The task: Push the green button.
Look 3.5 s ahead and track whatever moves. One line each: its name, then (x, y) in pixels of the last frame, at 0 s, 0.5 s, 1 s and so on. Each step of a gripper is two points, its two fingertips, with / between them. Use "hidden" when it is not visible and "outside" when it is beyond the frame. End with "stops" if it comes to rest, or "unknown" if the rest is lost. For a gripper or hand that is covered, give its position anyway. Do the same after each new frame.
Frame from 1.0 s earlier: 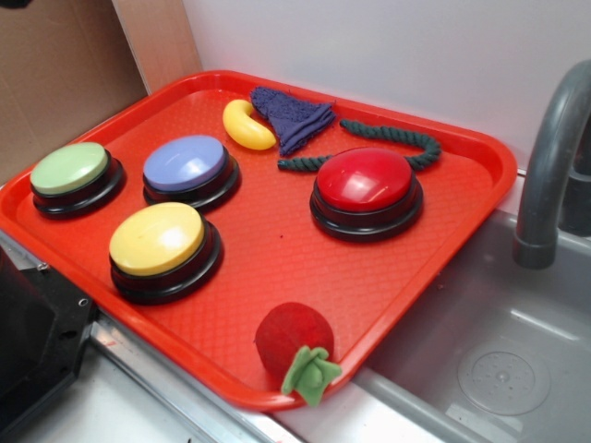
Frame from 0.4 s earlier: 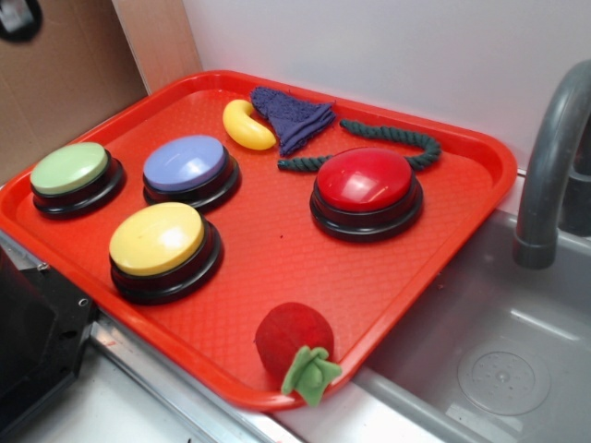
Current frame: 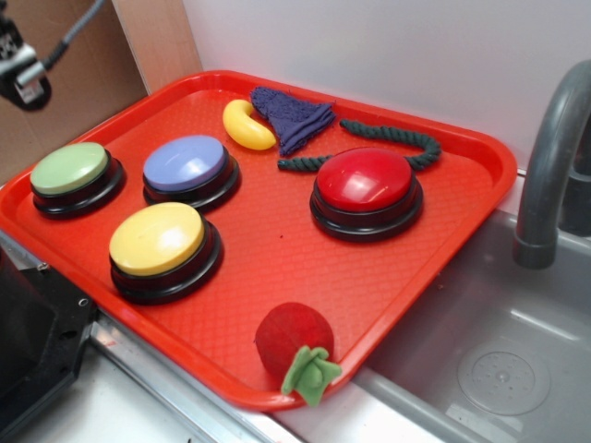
robot's right gripper: (5, 79)/(41, 103) (21, 141)/(52, 163) (89, 142)/(118, 172) (76, 150)/(100, 183) (70, 144)/(94, 174) (93, 107)/(120, 143) (66, 91)/(97, 123) (90, 74)/(124, 105)

